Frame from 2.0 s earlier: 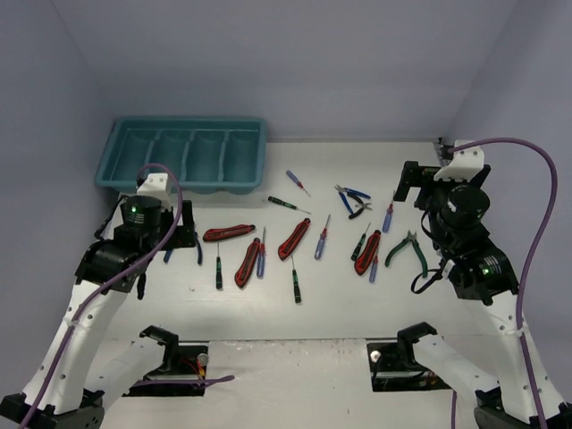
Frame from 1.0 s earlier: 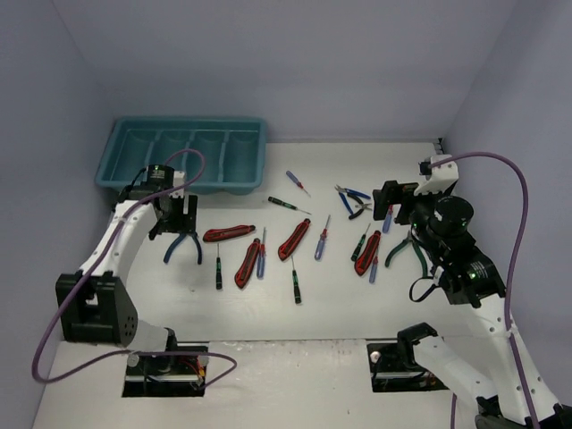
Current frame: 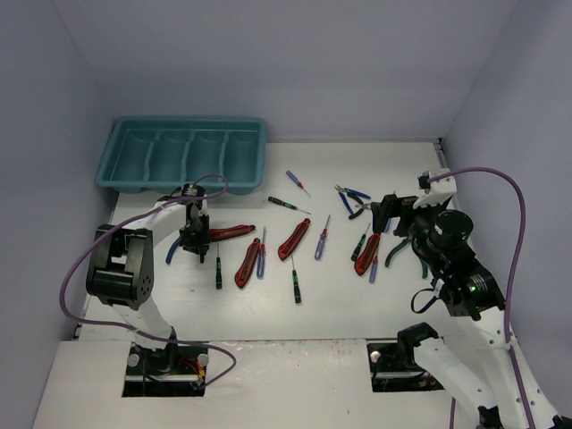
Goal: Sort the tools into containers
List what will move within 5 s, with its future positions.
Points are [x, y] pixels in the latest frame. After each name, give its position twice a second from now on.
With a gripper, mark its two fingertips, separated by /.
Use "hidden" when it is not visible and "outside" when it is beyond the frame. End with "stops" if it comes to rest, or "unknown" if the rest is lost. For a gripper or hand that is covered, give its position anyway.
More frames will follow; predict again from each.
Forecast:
dark blue-handled pliers: [186, 246] [146, 181] [117, 136] [121, 145] [122, 148] [119, 155] [127, 163] stops
robot's left gripper: [198, 252]/[205, 251] [180, 232]/[184, 232] [127, 145]/[132, 145] [127, 164]/[131, 165] [131, 165]/[135, 166] [120, 163]/[133, 165] [124, 156]/[145, 159] [220, 161]/[247, 168] [256, 219]/[281, 228] [237, 233]/[264, 240] [229, 237]/[257, 245]
robot's right gripper: [372, 202]/[411, 197] [373, 202]/[413, 197] [374, 204]/[413, 199] [367, 211]/[405, 205] [362, 211]/[399, 207] [358, 212]/[394, 208] [359, 213]/[395, 207] [366, 210]/[404, 205] [366, 212]/[400, 215] [378, 220]/[400, 229] [358, 211]/[369, 218]

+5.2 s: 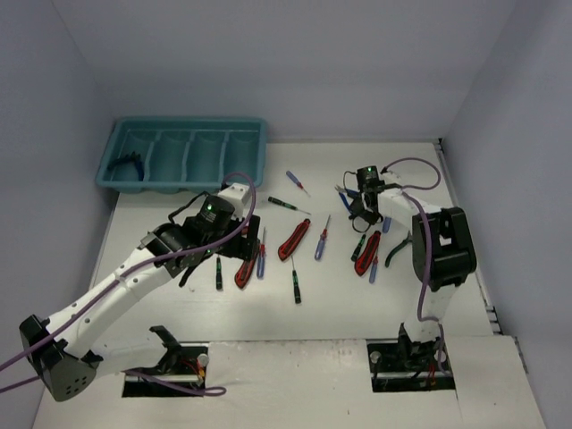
small black-handled pliers: [358, 206] [360, 206] [363, 199] [353, 188] [338, 190] [329, 196] [324, 198] [270, 177] [178, 142] [134, 135] [130, 148]
robot's left gripper: [227, 238]/[255, 245] [225, 239]/[254, 247] [226, 239]/[254, 247] [246, 209]/[273, 221] [280, 203]/[304, 213] [301, 205]/[316, 210] [312, 206]/[316, 207] [284, 191]/[288, 192] [154, 133]/[160, 133] [130, 146]/[134, 147] [122, 148]/[129, 150]
robot's right gripper: [357, 213]/[367, 219] [358, 210]/[366, 216] [365, 211]/[368, 214] [354, 191]/[359, 191] [346, 196]/[349, 194] [336, 203]/[340, 200] [333, 206]/[336, 203] [324, 213]/[348, 192] [331, 212]/[360, 197] [328, 214]/[356, 203] [323, 219]/[350, 209]

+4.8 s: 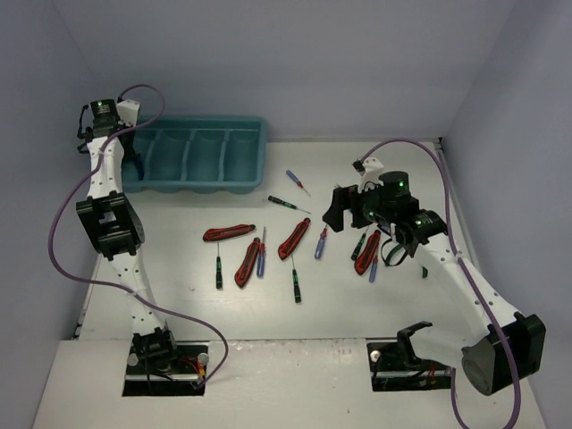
small black-handled pliers: [127, 145] [135, 152] [139, 155] hidden [139, 155] stops
green-handled pliers: [408, 252] [408, 252] [408, 252] [408, 252] [408, 252] [408, 252] [411, 248] [385, 214] [334, 208] [318, 206] [311, 206]
robot's left gripper: [123, 152]/[128, 153] [115, 146]/[136, 150] [113, 140]/[138, 138] [200, 156]/[226, 158] [212, 194]/[238, 199] [212, 202]/[238, 208] [215, 203]/[241, 209] [228, 190]/[252, 196] [281, 196]/[301, 203] [292, 202]/[313, 209] [304, 211]/[309, 212]
robot's right gripper: [323, 218]/[351, 208] [324, 217]/[353, 209] [370, 203]/[405, 204] [400, 209]/[433, 217] [411, 243]/[435, 257] [414, 252]/[431, 263] [417, 258]/[420, 260] [397, 228]/[401, 229] [342, 215]/[347, 213] [330, 214]/[334, 212] [327, 213]/[331, 211]

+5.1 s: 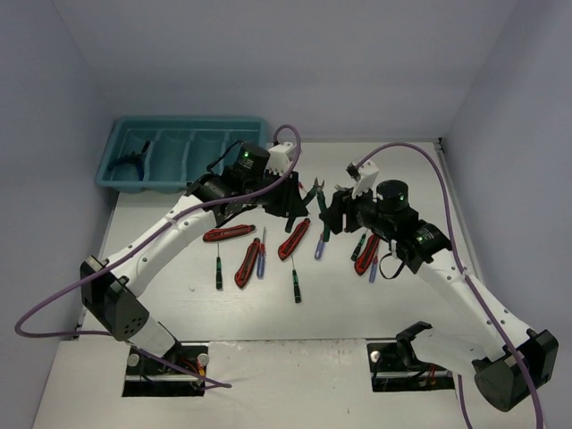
green-handled pliers: [310, 206] [220, 162] [122, 133] [121, 145] [120, 158] stops
bright blue wire cutters: [350, 196] [350, 196] [350, 196] [350, 196] [350, 196] [350, 196] [350, 196] [350, 196] [350, 196] [334, 185] [311, 171]
robot's left gripper: [302, 211]/[307, 213] [213, 166]/[219, 166] [117, 133]/[124, 134] [120, 159]/[125, 159] [109, 153]/[130, 155] [98, 143]/[126, 140] [170, 151]/[200, 149] [214, 217]/[243, 219] [212, 225]/[242, 226] [214, 223]/[243, 221] [249, 185]/[273, 179]
robot's right gripper: [322, 213]/[334, 207] [317, 212]/[343, 198] [316, 224]/[341, 211] [314, 226]/[339, 216] [320, 222]/[345, 214] [340, 198]/[367, 195] [350, 195]/[369, 196] [346, 203]/[360, 203] [341, 208]/[351, 207] [342, 203]/[345, 203] [316, 177]/[320, 177]

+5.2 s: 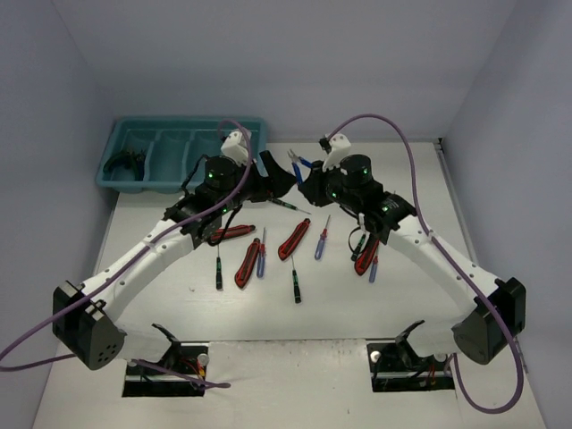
bright blue wire cutters: [302, 165] [296, 169] [295, 168] [230, 157] [140, 149] [121, 159] [124, 168] stops
red and black utility knife: [248, 263] [248, 263] [248, 263] [248, 263] [248, 263] [248, 263] [248, 263] [248, 263] [248, 263] [248, 263] [235, 243]
robot's left gripper: [272, 181]/[295, 176] [284, 173]/[299, 170] [292, 173]/[296, 172] [227, 160]/[231, 159] [118, 143]/[122, 142] [121, 158]/[125, 157] [117, 162]/[139, 160] [115, 128]/[149, 128] [206, 217]/[235, 227] [230, 261]/[254, 270] [240, 264]/[250, 267]
robot's right gripper: [301, 186]/[304, 185] [293, 190]/[297, 188] [293, 190]/[297, 188] [293, 204]/[314, 195] [306, 220]/[327, 213] [311, 227]/[331, 222] [310, 230]/[330, 225] [323, 218]/[346, 215] [337, 213]/[363, 208] [342, 223]/[369, 218] [344, 223]/[371, 219]

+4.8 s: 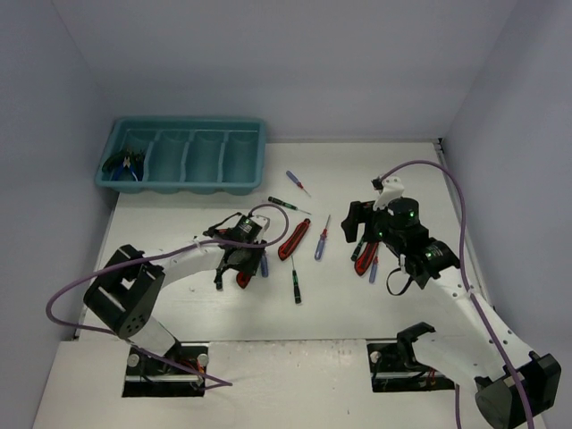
red and black utility knife: [248, 264] [214, 210] [177, 158] [167, 158] [172, 163] [173, 163] [173, 164] [173, 164] hidden [173, 164] [173, 164]
red and black utility knife: [228, 233] [228, 233] [228, 233] [228, 233] [228, 233] [228, 233] [227, 234] [225, 235] [198, 171] [166, 154] [156, 156]
robot's left gripper: [242, 265]/[254, 269] [228, 219]/[240, 222] [173, 162]/[184, 162] [165, 163]/[175, 162] [158, 156]/[181, 155] [199, 191]/[219, 204] [222, 227]/[237, 241] [226, 233]/[232, 239] [189, 161]/[199, 166] [164, 150]/[174, 150] [154, 153]/[164, 151]

